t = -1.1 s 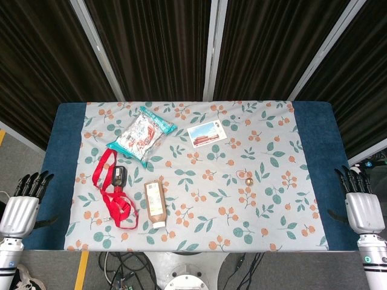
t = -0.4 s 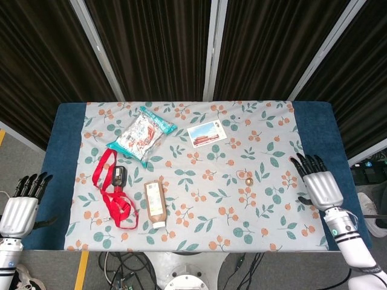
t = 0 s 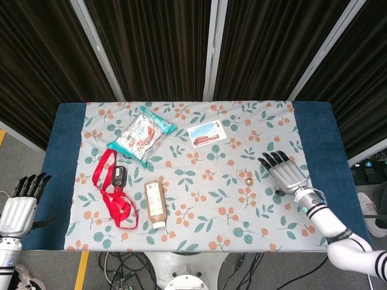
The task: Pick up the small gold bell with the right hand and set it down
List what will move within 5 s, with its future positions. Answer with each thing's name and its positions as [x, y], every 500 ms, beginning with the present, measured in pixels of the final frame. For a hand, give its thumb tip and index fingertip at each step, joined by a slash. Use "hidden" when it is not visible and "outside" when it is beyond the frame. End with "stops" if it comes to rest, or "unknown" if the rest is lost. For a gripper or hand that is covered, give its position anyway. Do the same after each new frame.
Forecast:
small gold bell: [249, 181] [249, 181] [249, 181] [249, 181] [249, 181] [249, 181] [249, 181] [249, 181] [249, 180] [249, 176] [250, 163]
right hand: [276, 192]/[258, 159] [260, 188]/[242, 161] [255, 186]/[245, 170] [253, 184]/[245, 173] [251, 183]/[246, 175] [250, 181]/[248, 176] [250, 180]/[248, 177] [250, 180]/[249, 178] [250, 179]/[249, 178] [250, 175]/[249, 174] [250, 163]/[249, 162]

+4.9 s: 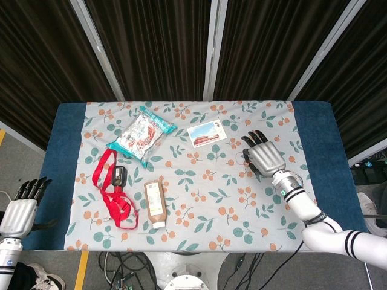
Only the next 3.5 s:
small gold bell: [249, 164] [251, 162] [251, 161] [254, 160] [254, 165] [254, 181] stops
right hand: [250, 164]/[249, 162] [252, 162]/[250, 160] [252, 161]/[251, 160] [254, 160]/[253, 158] [255, 165]/[254, 163] [256, 181]/[254, 179] [257, 183]/[253, 176] [262, 186]/[247, 155]

